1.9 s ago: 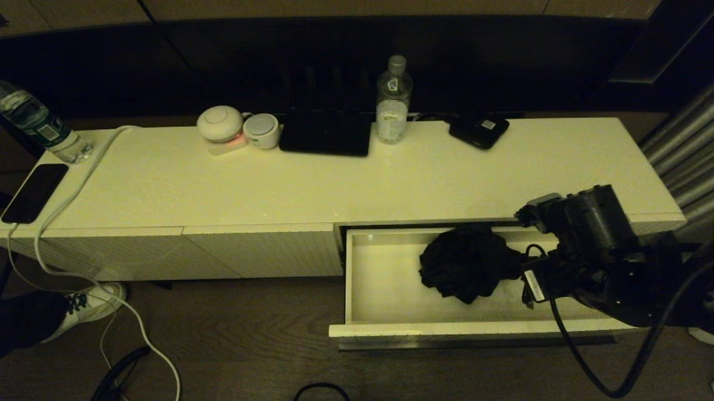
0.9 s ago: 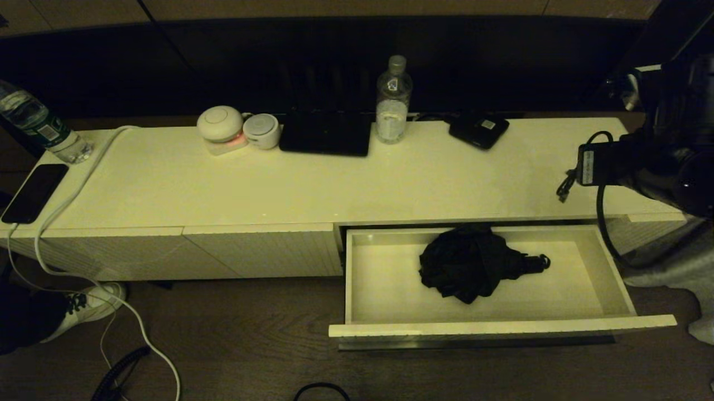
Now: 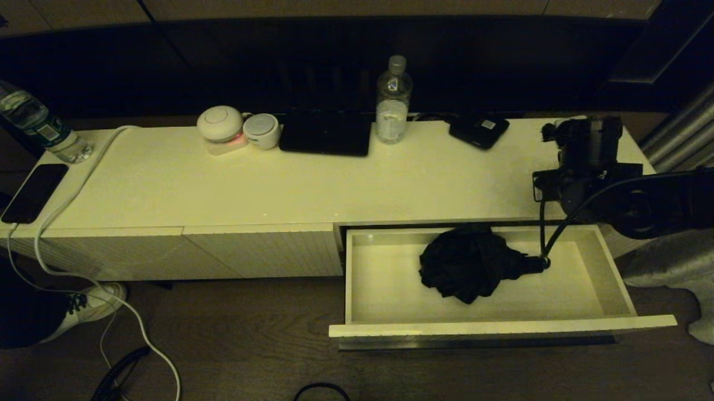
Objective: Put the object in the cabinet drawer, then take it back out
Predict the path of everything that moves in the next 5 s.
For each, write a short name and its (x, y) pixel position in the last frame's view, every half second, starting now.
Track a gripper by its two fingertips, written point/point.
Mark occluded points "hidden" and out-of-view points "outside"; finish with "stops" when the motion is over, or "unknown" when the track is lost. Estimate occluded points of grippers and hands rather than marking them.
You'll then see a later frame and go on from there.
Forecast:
black cable: (551, 180) (541, 180) (537, 179) stops
robot's right gripper: (561, 178)/(563, 178) (543, 186)/(552, 185) (531, 180)/(572, 174) (527, 191)/(585, 171) (510, 242)/(565, 214) (512, 289)/(544, 242) (495, 281)/(515, 232) (495, 286)/(510, 237) (493, 280)/(507, 233) (490, 284)/(503, 238) (484, 287)/(497, 243)

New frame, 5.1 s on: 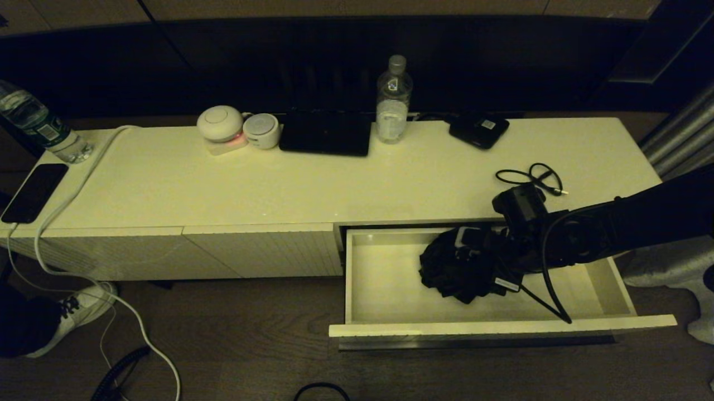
black folded umbrella: (475, 264) (475, 264) (475, 264) (474, 264) (472, 265) (475, 266) (481, 257) (487, 230) (486, 197) (457, 184) (431, 173)
robot's right gripper: (484, 289)/(498, 245) (485, 291)/(499, 250) (485, 292)/(499, 251) (488, 283)/(495, 262) (488, 285)/(494, 265) (495, 286)/(501, 267) (497, 279)/(503, 259) (510, 254)/(518, 232) (508, 231)/(521, 209) (470, 206)/(483, 185) (447, 197)/(459, 178)

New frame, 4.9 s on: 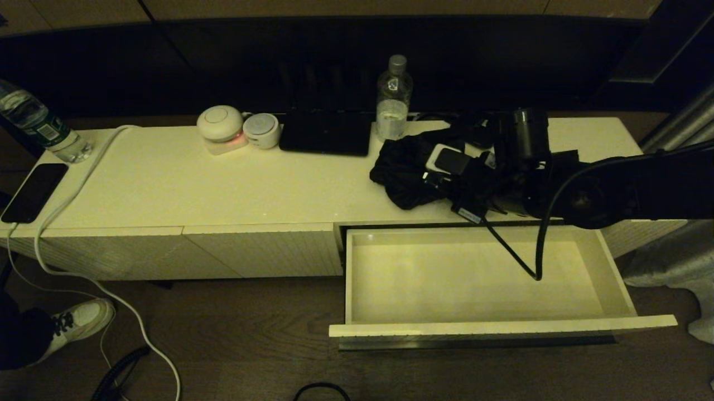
white cabinet drawer: (490, 286) (490, 286) (490, 286) (490, 286) (490, 286) (490, 286) (490, 286) (490, 286) (487, 273) (483, 255) (479, 237)
robot's right gripper: (450, 196)/(461, 177) (440, 199)/(458, 170) (456, 202)/(480, 160) (511, 277)/(525, 231) (557, 357)/(557, 355) (566, 399)/(565, 398) (547, 385)/(547, 384) (516, 345)/(516, 344) (505, 324)/(505, 323) (489, 296)/(490, 295) (480, 267)/(481, 266)

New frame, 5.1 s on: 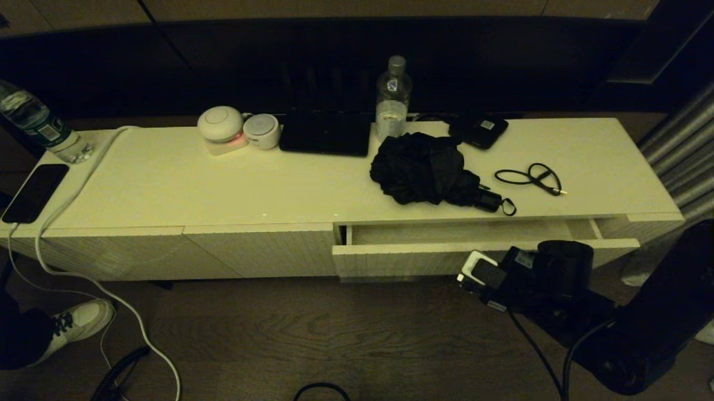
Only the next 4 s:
white cabinet drawer: (477, 233) (474, 221) stops
robot's right gripper: (479, 261)/(480, 260) (478, 243)/(478, 242) (480, 237)/(480, 236) (507, 227)/(508, 227) (647, 217)/(649, 216) outside outside outside outside

